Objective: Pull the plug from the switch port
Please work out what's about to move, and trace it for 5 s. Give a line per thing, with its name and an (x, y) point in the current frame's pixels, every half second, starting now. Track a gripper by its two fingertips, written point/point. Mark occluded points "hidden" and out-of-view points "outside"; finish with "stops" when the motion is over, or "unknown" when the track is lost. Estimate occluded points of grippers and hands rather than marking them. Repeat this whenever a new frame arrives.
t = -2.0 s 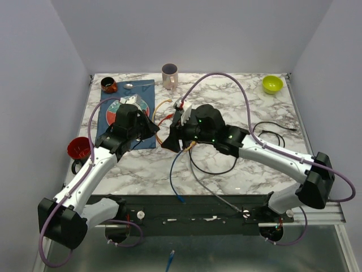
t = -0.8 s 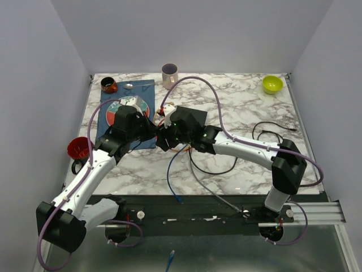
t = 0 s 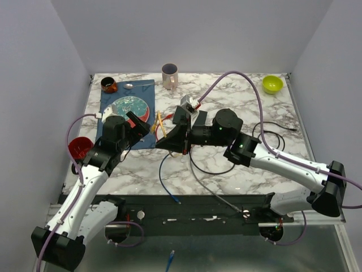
yellow network cable: (166, 138) (244, 123) (260, 131) (267, 134) stops
robot's left gripper: (135, 135)/(148, 125) (137, 143)/(150, 132) (139, 146)/(151, 134) (145, 140)/(158, 130) (162, 129)/(174, 121) (176, 125)/(185, 117) (180, 125)/(186, 119) (184, 131)/(190, 126) (186, 130)/(189, 127) stops
robot's right gripper: (156, 143)/(156, 143) (240, 105)/(240, 105) (257, 116)/(271, 128) (215, 103)/(233, 106) (193, 105)/(193, 105) (189, 115)/(189, 115) (194, 118)/(194, 118) stops

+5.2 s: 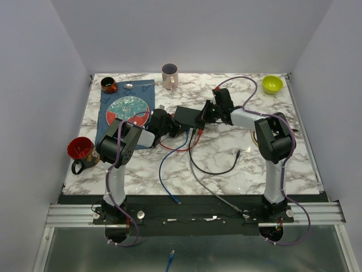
blue network cable: (171, 164) (171, 164) (171, 164) (169, 166) (166, 169) (164, 162) (163, 160) (168, 162) (218, 133) (269, 103) (267, 137)
robot's left gripper: (187, 127)/(187, 127) (187, 127)/(187, 127) (187, 127)/(187, 127) (185, 129)/(185, 129) (184, 133)/(184, 133) (174, 113)/(174, 113) (175, 120)/(175, 120) (171, 121)/(171, 121) (147, 116)/(159, 109) (143, 132)/(155, 123) (143, 139)/(156, 129)
robot's right gripper: (196, 120)/(196, 120) (192, 127)/(192, 127) (191, 129)/(191, 129) (191, 128)/(191, 128) (191, 128)/(191, 128) (185, 115)/(195, 117) (166, 145)/(173, 144) (167, 147)/(167, 147) (195, 114)/(195, 114) (279, 95)/(279, 95) (273, 106)/(284, 122)

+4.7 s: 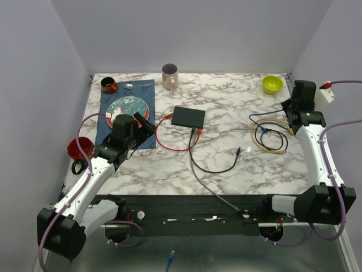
blue network cable: (269, 113) (265, 148) (267, 159) (270, 160) stops
robot's left gripper: (143, 136)/(155, 127) (145, 139)/(158, 129) (160, 134)/(170, 127) (176, 132)/(184, 126) (186, 126)/(191, 122) (189, 130)/(194, 126) (191, 130)/(194, 127) (191, 129)/(193, 127) stops
robot's right gripper: (289, 104)/(293, 110) (255, 100)/(267, 113) (213, 108)/(215, 109) (197, 112)/(197, 112) (195, 116)/(195, 116) (195, 117)/(195, 117) (196, 120)/(196, 120) (196, 120)/(196, 120) (196, 120)/(196, 120) (196, 120)/(196, 120) (199, 123)/(199, 123)

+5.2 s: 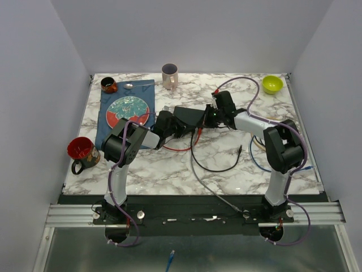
black network cable: (211, 156) (211, 156) (210, 157) (207, 156) (199, 154) (197, 155) (221, 143) (268, 127) (274, 143) (276, 139) (276, 139)
robot's left gripper: (192, 127)/(192, 127) (192, 127)/(192, 127) (191, 128)/(191, 128) (185, 135)/(185, 135) (180, 120)/(180, 120) (175, 126)/(175, 126) (155, 128)/(163, 121) (152, 137)/(161, 130) (158, 140)/(166, 134) (178, 129)/(185, 123) (187, 126)/(193, 121)
robot's right gripper: (197, 125)/(197, 125) (198, 131)/(198, 131) (197, 127)/(197, 127) (195, 126)/(198, 127) (181, 135)/(188, 135) (177, 159)/(178, 158) (196, 130)/(196, 130) (267, 96)/(275, 104) (230, 107)/(239, 113) (204, 109)/(204, 109) (197, 112)/(197, 112)

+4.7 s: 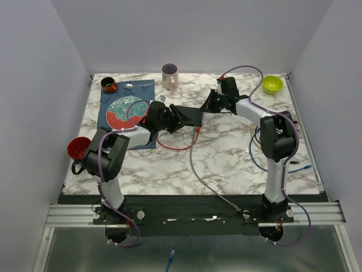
robot's left gripper: (183, 125)/(190, 120) (189, 127)/(193, 122) (190, 129)/(194, 126) (193, 128)/(196, 125) (194, 127)/(195, 125) (194, 126)/(194, 126) (194, 126)/(194, 126) (193, 126)/(193, 126) (191, 127)/(191, 127) (188, 134)/(188, 134) (185, 119)/(185, 119)
robot's right gripper: (200, 110)/(200, 110) (196, 116)/(196, 116) (195, 116)/(195, 116) (195, 116)/(195, 116) (195, 116)/(195, 116) (195, 117)/(195, 117) (199, 123)/(199, 123) (198, 129)/(198, 129) (196, 126)/(196, 126) (195, 124)/(196, 125) (178, 135)/(185, 135)

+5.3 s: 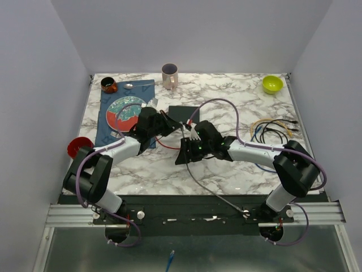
grey network cable: (200, 178) (198, 180) (195, 182) (210, 162) (250, 133) (275, 138) (272, 144) stops
robot's left gripper: (181, 125)/(181, 125) (174, 132)/(174, 132) (172, 129)/(172, 129) (160, 132)/(170, 126) (148, 141)/(161, 131) (154, 142)/(166, 132) (176, 134)/(181, 129) (184, 127)/(189, 123) (186, 130)/(193, 124) (193, 131)/(199, 125) (193, 130)/(196, 126)
robot's right gripper: (176, 162)/(183, 161) (179, 163)/(188, 159) (178, 171)/(188, 167) (190, 154)/(190, 154) (266, 109)/(267, 110) (246, 107)/(257, 115) (203, 103)/(204, 104) (189, 93)/(190, 93) (189, 106)/(190, 107) (191, 114)/(192, 115) (190, 116)/(191, 117)

